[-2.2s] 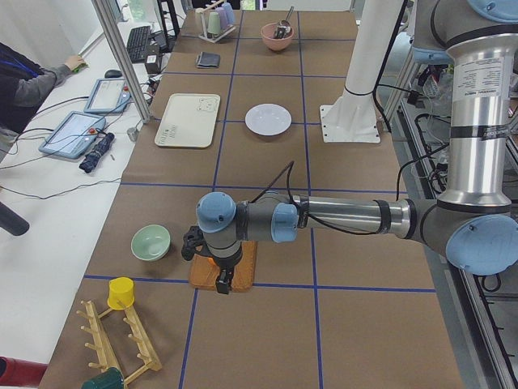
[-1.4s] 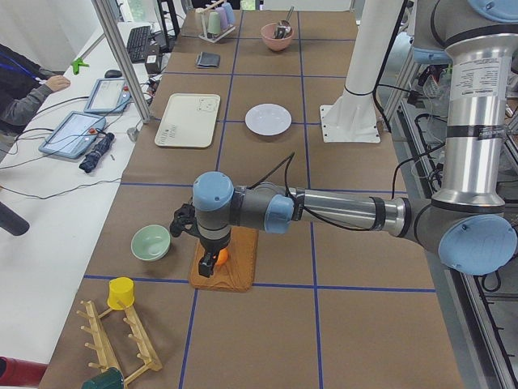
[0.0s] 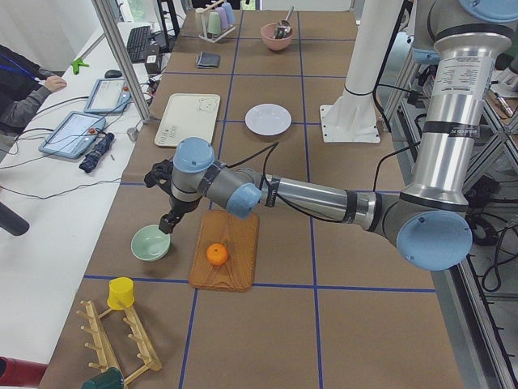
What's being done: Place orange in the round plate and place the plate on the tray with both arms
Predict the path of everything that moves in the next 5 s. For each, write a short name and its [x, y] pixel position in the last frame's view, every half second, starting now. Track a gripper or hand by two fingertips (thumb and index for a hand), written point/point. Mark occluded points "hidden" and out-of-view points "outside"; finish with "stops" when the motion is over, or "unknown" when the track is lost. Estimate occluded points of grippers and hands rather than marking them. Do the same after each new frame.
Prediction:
orange: [217, 254] [217, 254] [217, 254] [217, 251] [217, 247] [218, 239] [226, 187] [235, 142] [250, 131] [266, 120] [270, 117]
left gripper: [164, 233]/[169, 224] [186, 249]/[190, 240] [197, 259]/[203, 249] [201, 260]/[207, 250] [203, 256]/[209, 246] [207, 249]/[211, 239] [218, 196]/[221, 188] [231, 150]/[233, 144] [249, 139]/[250, 132] [267, 127]/[267, 121] [255, 128]/[256, 122]
right gripper: outside [245, 27]/[246, 23] [246, 29]/[247, 25] [246, 30]/[247, 27] [246, 31]/[247, 28] [246, 32]/[247, 29] [243, 37]/[245, 33] [241, 42]/[244, 39] [244, 49]/[249, 50] [248, 57]/[254, 60] [253, 64]/[260, 68]

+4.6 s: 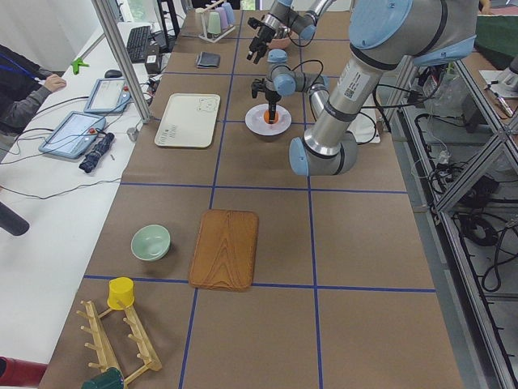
left gripper: [272, 123]/[272, 118] [248, 130]/[249, 124] [223, 137]/[226, 131] [198, 155]/[202, 150] [167, 205]/[176, 203] [137, 255]/[150, 256] [133, 266]/[147, 268] [135, 269]/[149, 271] [150, 278]/[162, 277] [166, 287]/[176, 283] [171, 290]/[181, 286]
right gripper: [248, 59]/[256, 63] [255, 67]/[262, 70] [262, 74]/[269, 77] [268, 82]/[275, 84] [273, 91]/[279, 93] [278, 100]/[283, 102] [278, 104]/[283, 105] [278, 106]/[283, 108] [278, 107]/[282, 109] [278, 109]/[280, 110] [274, 105]/[276, 106]

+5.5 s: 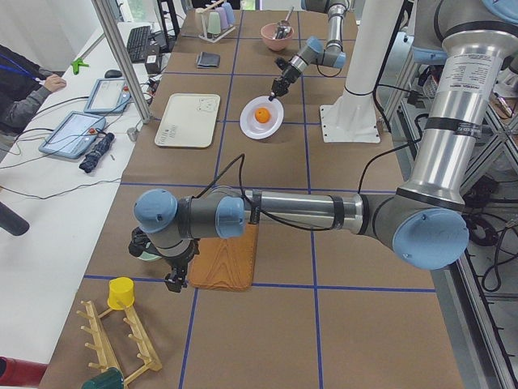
orange: [262, 115] [247, 112] [230, 109] [208, 109] [186, 109] [178, 115] stops
white round plate: [261, 118] [250, 110] [237, 104] [215, 105] [192, 105] [185, 112] stops
left gripper: [172, 291]/[181, 286] [173, 291]/[182, 286] [174, 292]/[183, 287] [183, 292]/[191, 286] [192, 293]/[199, 286] stops
right gripper: [270, 99]/[271, 100] [259, 93]/[261, 95] [248, 87]/[250, 89] [227, 89]/[229, 91] [206, 91]/[208, 93] [199, 98]/[201, 101] [211, 91]/[213, 93] [222, 83]/[225, 85] [232, 69]/[235, 69] [241, 39]/[242, 37] [250, 15]/[252, 13]

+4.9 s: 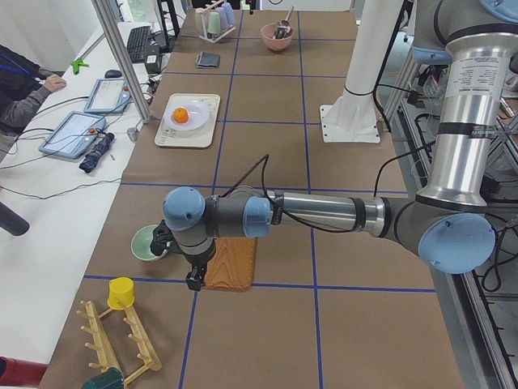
left gripper: [193, 290]/[199, 284] [194, 291]/[200, 285] [194, 293]/[200, 286] [196, 294]/[201, 287] [197, 296]/[202, 289] stops
person's hand: [61, 79]/[66, 83] [61, 79]/[66, 83] [61, 79]/[66, 83] [61, 79]/[66, 83] [61, 79]/[66, 83] [61, 79]/[66, 83] [60, 77]/[65, 81] [54, 71]/[60, 76] [43, 65]/[48, 69] [23, 57]/[24, 56] [6, 50]/[3, 45]

